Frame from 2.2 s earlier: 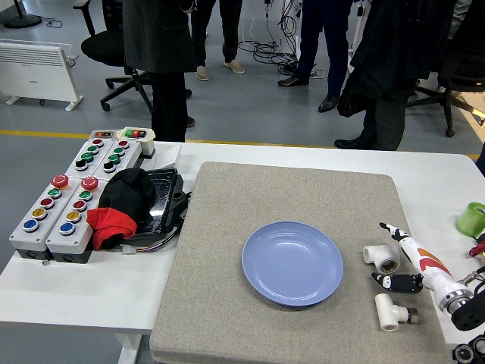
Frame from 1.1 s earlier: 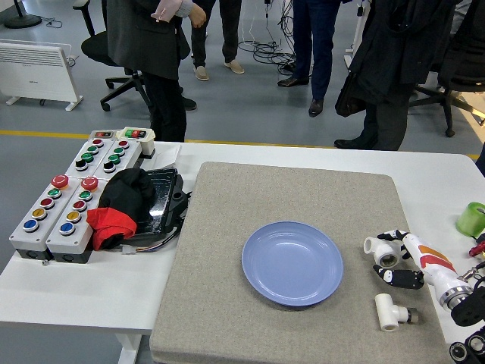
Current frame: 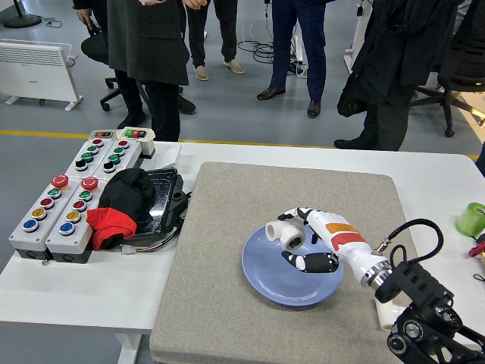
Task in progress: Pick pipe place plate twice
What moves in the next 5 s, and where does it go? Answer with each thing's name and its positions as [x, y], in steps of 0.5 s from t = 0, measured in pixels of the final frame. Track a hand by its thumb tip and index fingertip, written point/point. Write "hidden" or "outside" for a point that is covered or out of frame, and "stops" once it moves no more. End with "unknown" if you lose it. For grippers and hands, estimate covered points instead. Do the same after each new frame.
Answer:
white pipe tee with threaded socket: [286, 233] [264, 248] [264, 257] stops
white pipe tee with protruding metal end: [394, 313] hidden hidden [394, 313] [394, 313] [394, 313] [395, 313] [396, 311] [396, 307] [386, 293] [354, 271]
black and white robot hand: [283, 253]/[278, 218] [263, 266]/[255, 234] [266, 275]/[254, 240] [282, 265]/[275, 211] [328, 269]/[323, 214] [371, 325]/[357, 270] [381, 332]/[370, 281] [382, 328]/[374, 285] [381, 322]/[375, 286] [370, 307]/[366, 273] [337, 284]/[334, 251]

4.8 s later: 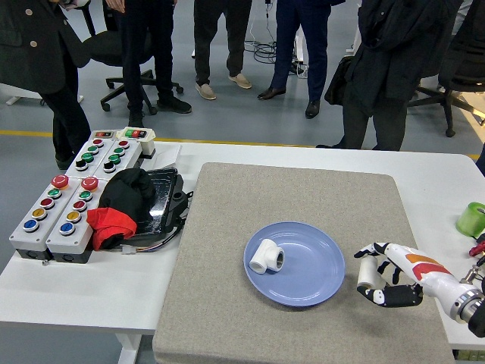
white pipe tee with protruding metal end: [375, 276] [323, 264] [312, 266] [310, 272] [304, 273] stops
black and white robot hand: [358, 288]/[355, 256] [307, 277]/[304, 245] [296, 280]/[291, 248] [299, 278]/[295, 242] [304, 261]/[303, 212] [373, 200]/[393, 161] [456, 212]/[452, 185] [474, 225]/[461, 199] [475, 228]/[460, 203] [476, 229]/[459, 204] [479, 227]/[460, 202]

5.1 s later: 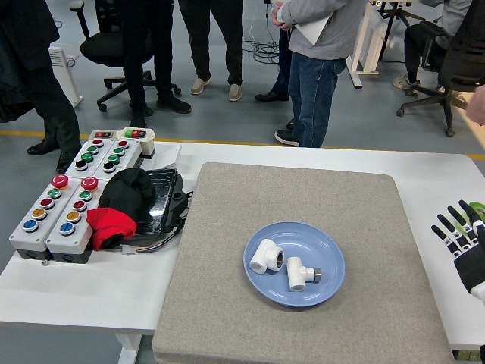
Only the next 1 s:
human hand: [483, 119]/[478, 123] [332, 162]/[326, 174] [315, 247]/[293, 248]

